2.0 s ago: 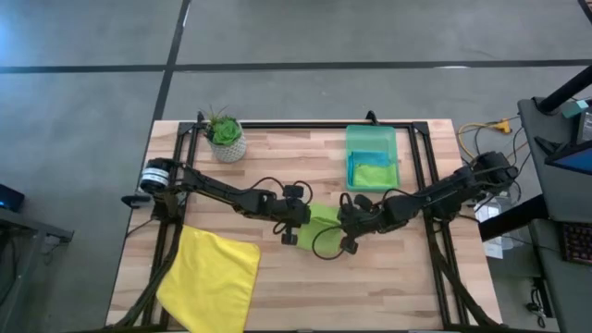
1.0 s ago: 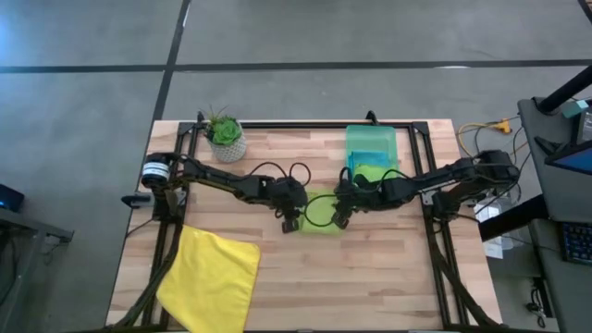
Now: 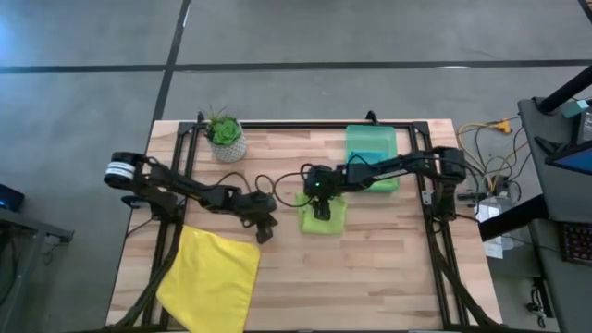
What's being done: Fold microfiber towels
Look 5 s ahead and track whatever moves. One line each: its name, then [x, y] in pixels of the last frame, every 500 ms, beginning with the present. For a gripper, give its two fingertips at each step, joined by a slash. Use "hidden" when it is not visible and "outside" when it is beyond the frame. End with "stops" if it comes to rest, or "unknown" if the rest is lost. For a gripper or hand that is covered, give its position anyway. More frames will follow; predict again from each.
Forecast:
green microfiber towel: [322, 212] [318, 210] [319, 209] [315, 207] [309, 204] [302, 201] [298, 199] [294, 197] stops
robot's left gripper: [277, 224]/[277, 224] [274, 224]/[274, 224] [278, 226]/[278, 226] [279, 227]/[279, 227] [279, 227]/[279, 227] [281, 219]/[281, 219] [288, 225]/[288, 225] [288, 227]/[288, 227] [288, 227]/[288, 227] [288, 231]/[288, 231] [285, 201]/[285, 201]
robot's right gripper: [310, 204]/[311, 194] [306, 199]/[306, 191] [309, 198]/[309, 190] [309, 196]/[309, 195] [299, 190]/[299, 190] [288, 189]/[288, 189] [281, 188]/[281, 188] [277, 185]/[277, 185] [278, 188]/[278, 187] [277, 186]/[278, 178] [297, 195]/[299, 191]

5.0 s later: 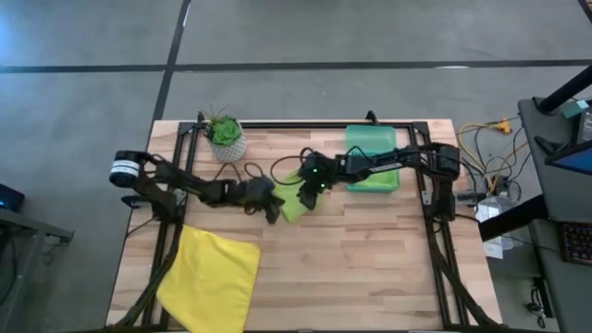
green microfiber towel: [294, 195] [293, 199] [292, 202] [291, 211] [299, 232] [306, 249] [315, 249] [324, 249] stops
robot's left gripper: [285, 201]/[285, 201] [279, 195]/[279, 195] [279, 200]/[279, 200] [281, 210]/[281, 210] [284, 227]/[284, 227] [286, 250]/[286, 250] [304, 248]/[304, 248] [320, 239]/[320, 239] [319, 251]/[319, 251] [313, 253]/[313, 253] [315, 259]/[315, 259]
robot's right gripper: [297, 195]/[299, 191] [310, 200]/[311, 198] [303, 193]/[303, 191] [303, 213]/[304, 211] [317, 244]/[318, 243] [333, 234]/[334, 232] [343, 240]/[344, 238] [347, 260]/[347, 257] [344, 267]/[343, 257] [343, 277]/[339, 258] [344, 276]/[340, 258]

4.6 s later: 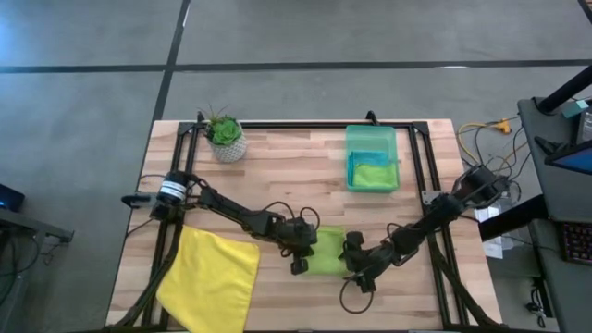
robot's left gripper: [313, 253]/[313, 253] [312, 267]/[312, 267] [312, 265]/[309, 276] [313, 260]/[309, 279] [310, 258]/[309, 277] [307, 264]/[305, 280] [308, 269]/[306, 285] [316, 267]/[314, 282] [313, 266]/[312, 281] [312, 270]/[312, 273] [314, 276]/[314, 277]
robot's right gripper: [344, 278]/[339, 259] [345, 277]/[341, 258] [347, 277]/[343, 259] [346, 276]/[342, 257] [347, 276]/[343, 258] [347, 273]/[345, 258] [351, 278]/[347, 262] [352, 280]/[347, 264] [352, 279]/[348, 265] [349, 273]/[348, 268] [354, 281]/[354, 280]

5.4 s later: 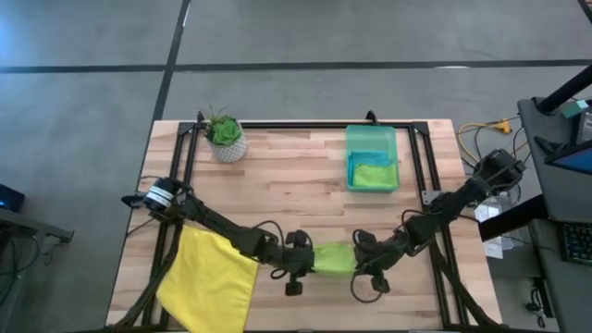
green microfiber towel: [333, 259] [333, 260] [334, 262] [326, 254] [321, 249] [313, 249] [308, 256] [309, 262] stops
robot's left gripper: [314, 271]/[314, 271] [315, 261]/[315, 261] [312, 277]/[312, 277] [310, 257]/[310, 257] [306, 257]/[306, 257] [289, 257]/[289, 257] [288, 267]/[287, 271] [297, 246]/[299, 256] [309, 261]/[309, 261] [309, 272]/[309, 272] [308, 255]/[308, 255]
robot's right gripper: [355, 276]/[355, 275] [349, 265]/[349, 265] [354, 275]/[354, 274] [349, 260]/[349, 260] [340, 241]/[340, 241] [330, 247]/[330, 247] [329, 261]/[329, 261] [331, 269]/[331, 269] stops

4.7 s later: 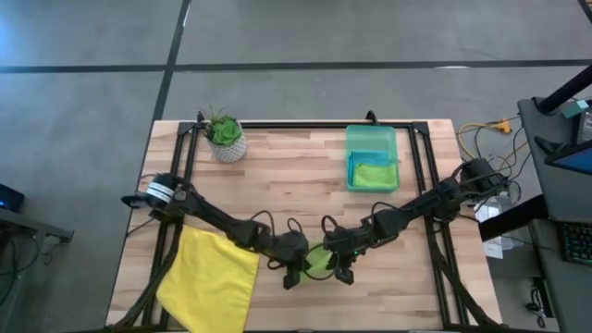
robot's left gripper: [312, 268]/[312, 268] [308, 250]/[308, 250] [306, 253]/[306, 253] [307, 254]/[307, 254] [307, 255]/[307, 255] [307, 256]/[307, 256] [309, 245]/[310, 248] [312, 245]/[313, 249] [303, 262]/[303, 262] [292, 274]/[292, 274] [293, 259]/[293, 259]
robot's right gripper: [326, 268]/[326, 268] [326, 267]/[326, 267] [322, 256]/[322, 256] [323, 251]/[323, 251] [322, 252]/[322, 252] [321, 246]/[321, 246] stops

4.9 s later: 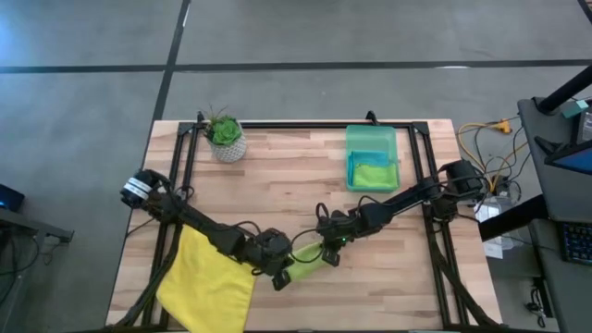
robot's left gripper: [294, 262]/[294, 262] [289, 258]/[289, 258] [288, 258]/[288, 258] [293, 247]/[293, 247] [294, 263]/[294, 263] [300, 274]/[300, 274] [294, 272]/[294, 272] [299, 266]/[299, 266] stops
robot's right gripper: [321, 244]/[321, 244] [321, 246]/[321, 242] [322, 241]/[324, 237] [323, 263]/[329, 266] [314, 263]/[325, 270] [312, 254]/[323, 259] [313, 263]/[325, 266] [318, 271]/[329, 272] [323, 262]/[336, 262] [321, 250]/[334, 249] [316, 249]/[329, 247]

